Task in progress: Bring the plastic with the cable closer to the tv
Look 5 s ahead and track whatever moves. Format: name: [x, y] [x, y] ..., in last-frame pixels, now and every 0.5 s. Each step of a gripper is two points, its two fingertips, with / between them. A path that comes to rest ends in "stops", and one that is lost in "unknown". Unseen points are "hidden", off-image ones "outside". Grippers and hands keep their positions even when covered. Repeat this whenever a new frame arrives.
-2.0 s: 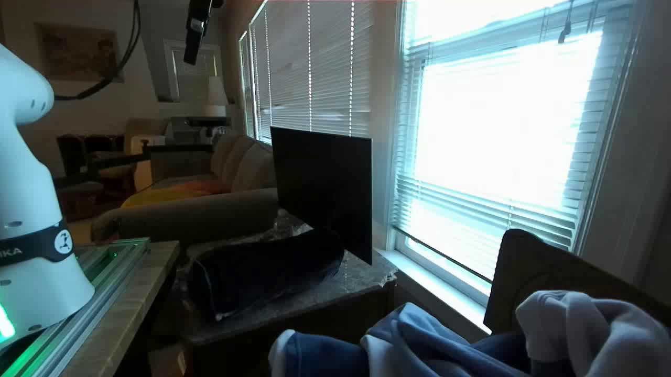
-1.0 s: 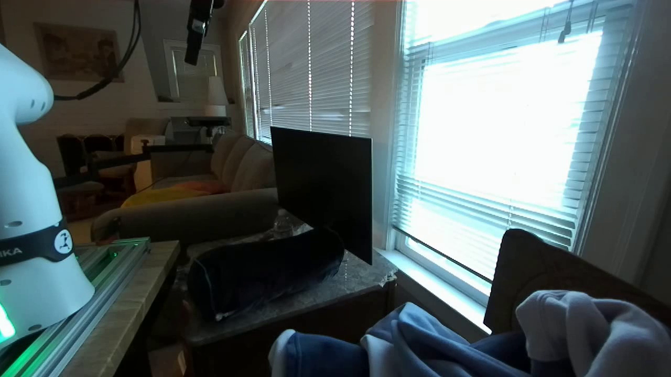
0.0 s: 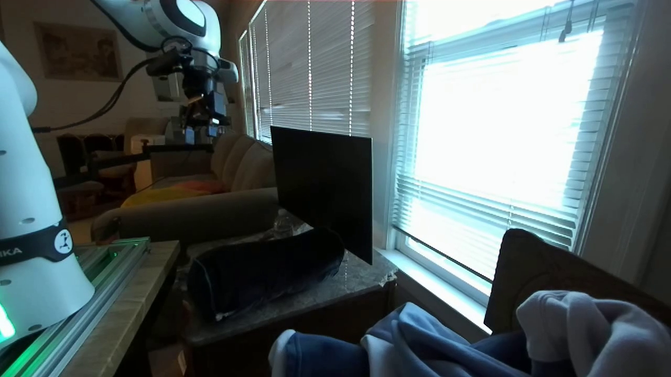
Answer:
gripper: [212, 135]/[192, 142] [220, 156]/[199, 165] [222, 166]/[200, 172] [222, 189]/[202, 191] [220, 209]/[204, 210] [221, 221]/[206, 222] [222, 229]/[207, 229] [221, 239]/[207, 238] [226, 249]/[211, 249] [228, 258]/[215, 258] [226, 260]/[220, 260]

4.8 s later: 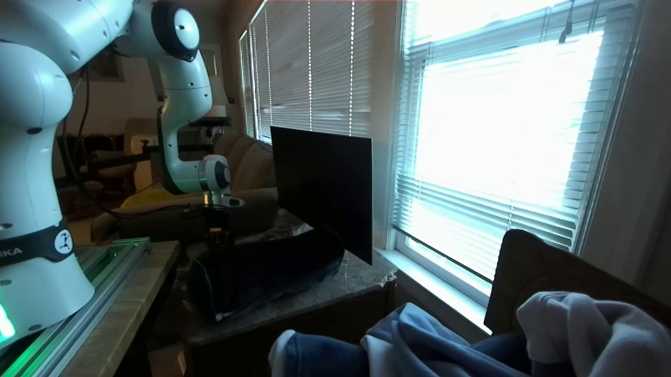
clear plastic bag with cable: [216, 250] [216, 250] [212, 244] [213, 237] [218, 230] [222, 222] [231, 223] [236, 229] [237, 236] stops
gripper: [227, 261]/[219, 261] [223, 258]/[223, 258] [225, 245]/[225, 245] [222, 226]/[222, 226] [228, 220]/[228, 220] [241, 224]/[241, 223] [246, 229]/[246, 228] [247, 240]/[247, 240] [242, 248]/[242, 248] [239, 252]/[241, 251] [231, 242]/[239, 234]

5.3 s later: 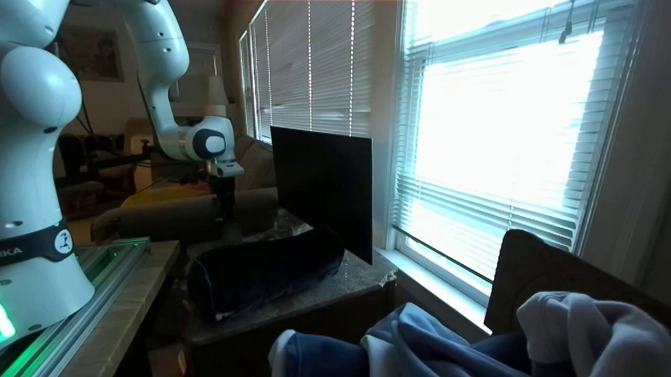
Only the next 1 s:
gripper: [223, 226]/[231, 218] [202, 204]/[202, 202] [181, 186]/[176, 188]

